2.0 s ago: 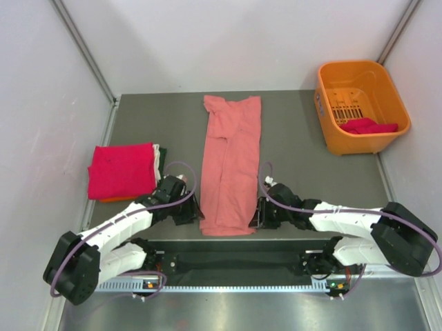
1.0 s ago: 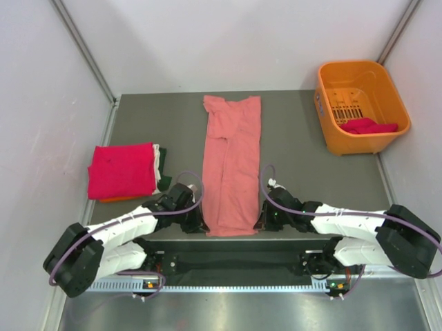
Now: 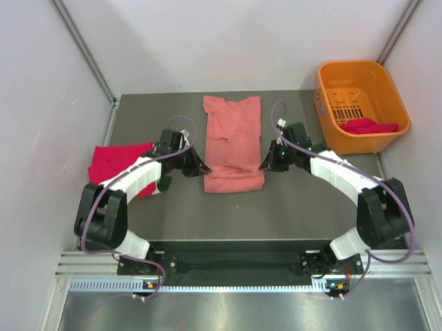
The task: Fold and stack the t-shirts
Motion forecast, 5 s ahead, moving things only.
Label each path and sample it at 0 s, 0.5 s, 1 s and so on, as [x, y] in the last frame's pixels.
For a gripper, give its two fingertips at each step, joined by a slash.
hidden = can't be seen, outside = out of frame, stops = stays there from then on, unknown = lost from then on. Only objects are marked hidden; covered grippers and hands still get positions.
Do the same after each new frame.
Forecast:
salmon pink t-shirt: [233, 147] [233, 141] [233, 138] [233, 138] [233, 138] [233, 138] [233, 138] [232, 148] [235, 171] [235, 164] [234, 158]
robot's left gripper: [210, 171]/[210, 171] [210, 147]/[210, 147] [201, 141]/[217, 131] [196, 173]/[207, 165] [196, 177]/[207, 169] [200, 177]/[208, 171] [209, 175]/[210, 174] [206, 185]/[206, 185] [204, 197]/[204, 197] [206, 170]/[206, 170] [206, 142]/[206, 142]
robot's right gripper: [262, 168]/[262, 168] [256, 142]/[256, 142] [253, 137]/[268, 142] [260, 167]/[269, 171] [258, 172]/[259, 172] [259, 173]/[259, 173] [258, 173]/[258, 173] [259, 181]/[259, 181] [268, 202]/[268, 202] [270, 168]/[270, 168] [266, 143]/[266, 143]

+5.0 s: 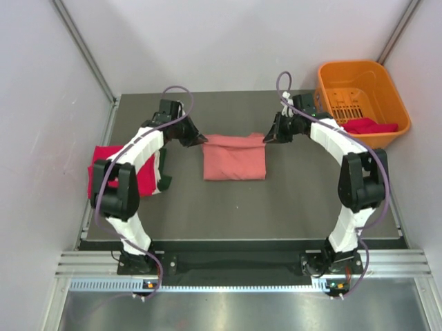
stack of folded shirts with red top: [126, 172] [126, 172] [126, 172] [126, 172] [126, 172] [126, 172] [135, 169] [146, 165] [154, 162] stops
robot's left gripper: [206, 141]/[206, 141] [198, 136]/[213, 124] [180, 143]/[199, 137] [157, 155]/[170, 154] [152, 166]/[161, 166] [157, 167]/[157, 167] [180, 153]/[183, 153] [183, 141]/[201, 138] [192, 148]/[209, 143] [196, 150]/[209, 144] [210, 145]/[213, 143]
robot's right gripper: [265, 142]/[265, 142] [259, 132]/[274, 136] [262, 137]/[278, 139] [264, 146]/[278, 149] [265, 146]/[280, 148] [266, 146]/[280, 148] [265, 145]/[281, 148] [257, 142]/[271, 146] [254, 141]/[262, 144] [257, 145]/[258, 145] [257, 145]/[258, 145]

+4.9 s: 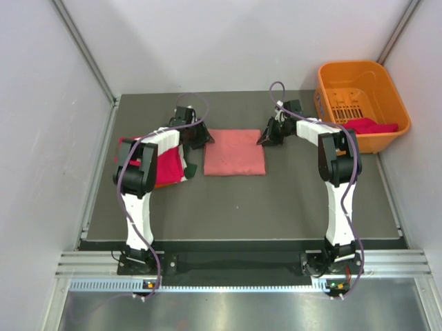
salmon pink t-shirt: [234, 152] [234, 157] [214, 150] [169, 160] [146, 162] stops
robot's left gripper: [207, 146]/[214, 141] [211, 147]/[211, 147] [186, 139]/[187, 139] [130, 150]/[130, 150] [110, 154]/[111, 154] [108, 156]/[125, 142] [98, 125]/[119, 108] [179, 135]/[201, 128] [196, 180]/[217, 181] [199, 179]/[218, 181] unknown
robot's right gripper: [257, 145]/[258, 145] [258, 145]/[258, 145] [247, 136]/[247, 136] [200, 142]/[200, 142] [176, 145]/[176, 145] [170, 139]/[188, 140] [214, 145]/[234, 142] [284, 159]/[308, 160] [299, 173]/[323, 177] [300, 171]/[324, 176] unknown

